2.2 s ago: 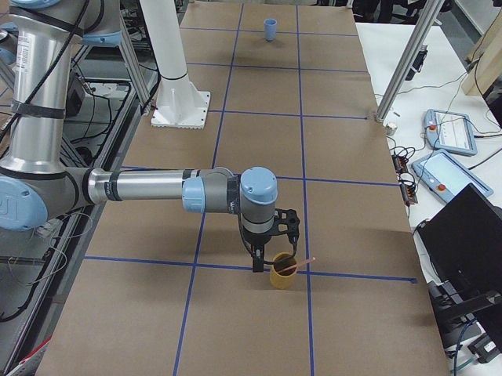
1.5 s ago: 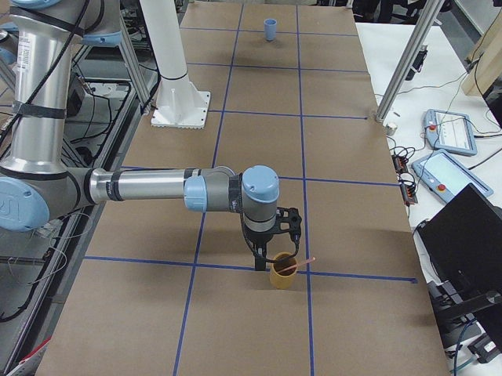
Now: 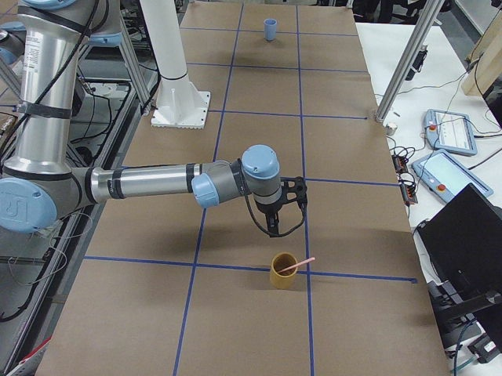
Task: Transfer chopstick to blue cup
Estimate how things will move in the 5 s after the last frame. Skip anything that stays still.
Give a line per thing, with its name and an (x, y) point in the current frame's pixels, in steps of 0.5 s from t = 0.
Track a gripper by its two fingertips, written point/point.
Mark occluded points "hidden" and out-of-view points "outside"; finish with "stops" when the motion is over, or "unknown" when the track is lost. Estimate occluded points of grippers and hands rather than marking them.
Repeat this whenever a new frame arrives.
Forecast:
blue cup: (270, 30) (270, 30) (270, 30) (271, 30) (274, 30) (284, 35) (291, 45) (284, 70) (278, 95) (271, 100) (266, 104)
robot's left gripper: outside/(284, 5) (278, 12)/(276, 18) (275, 20)/(272, 26) (274, 26)/(272, 30) (273, 29)/(273, 29) (279, 29)/(279, 29) (293, 42)/(293, 43) (290, 73)/(290, 74) (276, 92)/(276, 92) (266, 98)/(266, 99) (266, 96)/(266, 100)

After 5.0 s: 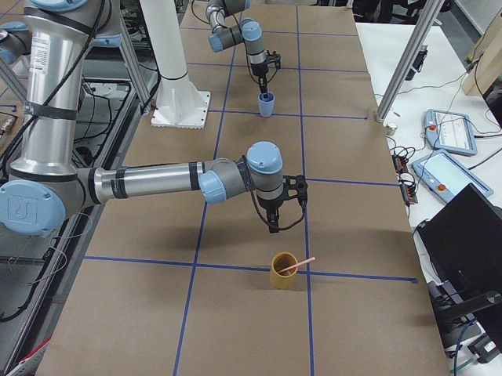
pink chopstick: (296, 266) (296, 266) (296, 266) (296, 266) (296, 266) (296, 265) (295, 264) (296, 262) (302, 250) (309, 239) (312, 214)
robot's left gripper: (266, 96)/(266, 100) (275, 78)/(275, 85) (298, 41)/(296, 48) (311, 9)/(305, 16) outside stops
robot's right gripper: (273, 205)/(275, 230) (273, 206)/(275, 230) (274, 210)/(278, 234) (275, 224)/(280, 250) (288, 239)/(292, 266) (309, 253)/(312, 279) (312, 252)/(313, 274) (314, 255)/(314, 259) (318, 244)/(318, 247) (328, 241)/(328, 244) (341, 203)/(341, 206)

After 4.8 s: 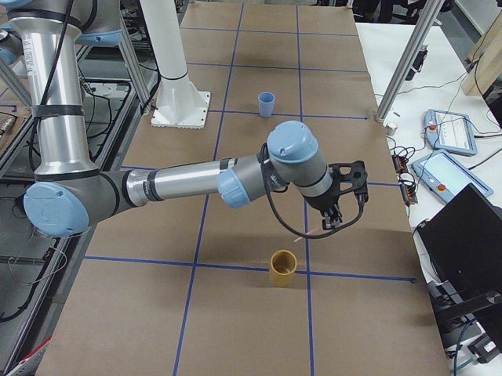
pink chopstick: (313, 231) (310, 183) (307, 135) (298, 100) (290, 97) (281, 95) (273, 94) (271, 99) stops
robot's right gripper: (338, 219)/(339, 222) (339, 179)/(339, 182) (329, 129)/(329, 131) (315, 94)/(314, 96) (299, 81)/(298, 82) (292, 83)/(291, 84) (284, 88)/(283, 89) (286, 82)/(280, 89) (305, 88)/(300, 101) (331, 142)/(335, 160) (307, 210)/(314, 233)

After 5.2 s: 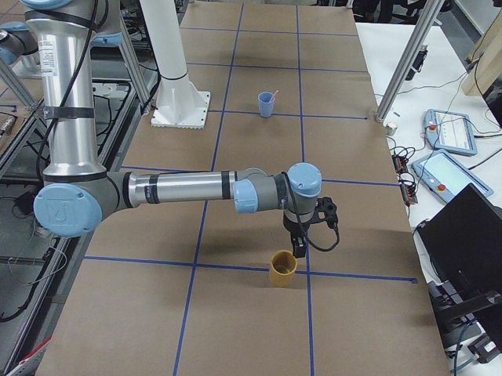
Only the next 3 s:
robot's right gripper: (292, 228)/(298, 253) (286, 233)/(289, 259) stops

